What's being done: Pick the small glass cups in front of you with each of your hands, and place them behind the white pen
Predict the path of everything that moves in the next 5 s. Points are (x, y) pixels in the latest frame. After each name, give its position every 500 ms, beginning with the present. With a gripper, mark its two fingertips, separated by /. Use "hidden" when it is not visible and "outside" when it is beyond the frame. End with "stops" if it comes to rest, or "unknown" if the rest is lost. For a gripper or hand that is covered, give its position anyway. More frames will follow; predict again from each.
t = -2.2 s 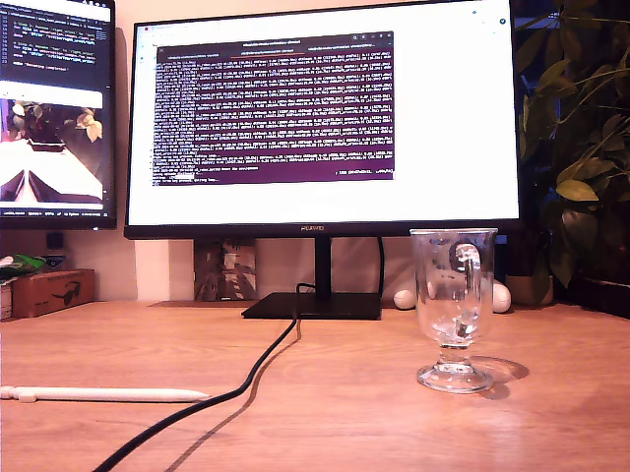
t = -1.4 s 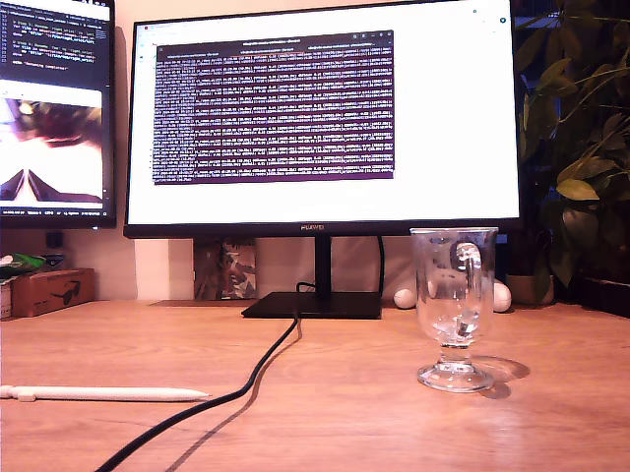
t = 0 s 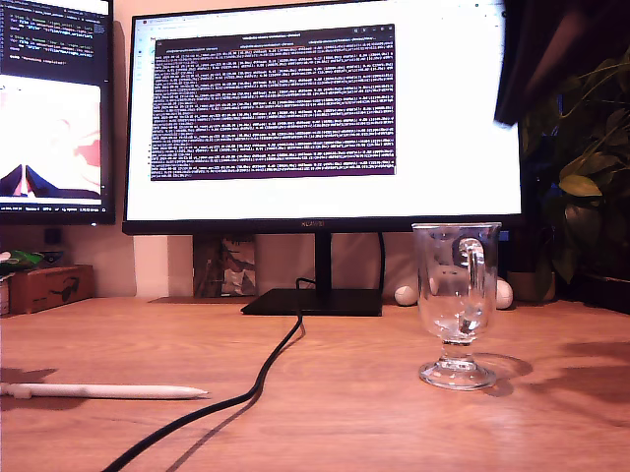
clear glass cup with handle: (456, 305) (456, 305) (456, 305) (447, 303) (439, 301) (432, 299) (428, 298) (425, 298) (423, 298) (421, 297) (378, 248)
right gripper: (497, 121)/(509, 125) (469, 214)/(527, 227) (443, 245)/(495, 264) (443, 256)/(483, 265) (444, 267)/(471, 266) (443, 275)/(461, 267) (441, 274)/(458, 266) (438, 274)/(456, 264) (436, 273)/(454, 263) (434, 272)/(452, 263) (392, 222)/(411, 216)

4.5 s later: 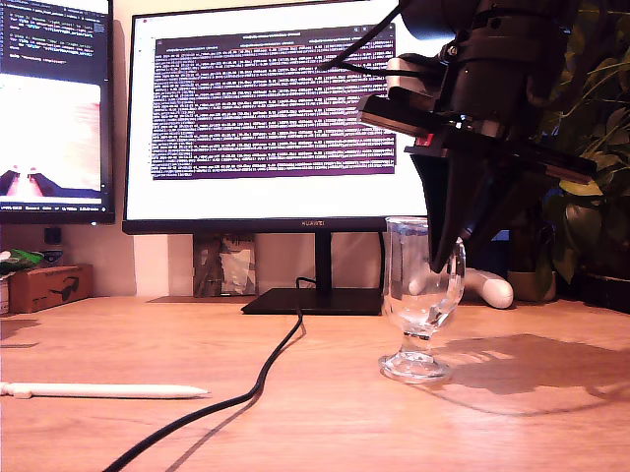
clear glass cup with handle: (421, 297) (378, 248) (334, 199) (291, 185) (248, 224) (215, 260) (201, 281) (195, 288) (189, 289) (190, 276) (202, 281)
clear glass cup with handle: hidden hidden hidden (58, 234) (81, 240) (98, 247) (98, 269) (94, 284) (93, 287) (92, 292) (91, 292)
left gripper: outside outside outside (21, 219)/(33, 223) (43, 227)/(55, 229) (60, 235)/(72, 236) (58, 260)/(71, 260) (54, 275)/(67, 276) (52, 279)/(66, 280) (48, 290)/(61, 291) (46, 292)/(59, 291)
right gripper: (434, 272)/(452, 263) (392, 222)/(411, 216) (349, 173)/(371, 169) (306, 157)/(329, 155) (262, 194)/(284, 193) (228, 231)/(250, 230) (215, 250)/(237, 248) (208, 259)/(231, 256) (201, 264)/(224, 261) (200, 247)/(224, 243) (215, 254)/(237, 251)

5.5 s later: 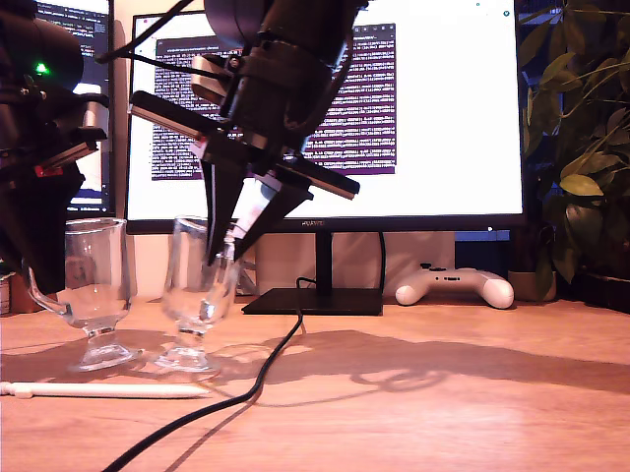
clear glass cup with handle: (198, 293) (183, 302) stops
left gripper: (43, 293)/(56, 292) (43, 293)/(56, 292) (36, 297)/(52, 294) (33, 272)/(63, 265) (26, 234)/(53, 232) outside outside outside outside outside outside
right gripper: (209, 265)/(233, 262) (177, 259)/(229, 272) (162, 222)/(219, 239) (160, 188)/(213, 210) (207, 197)/(252, 217) (263, 200)/(294, 218) outside outside outside outside outside

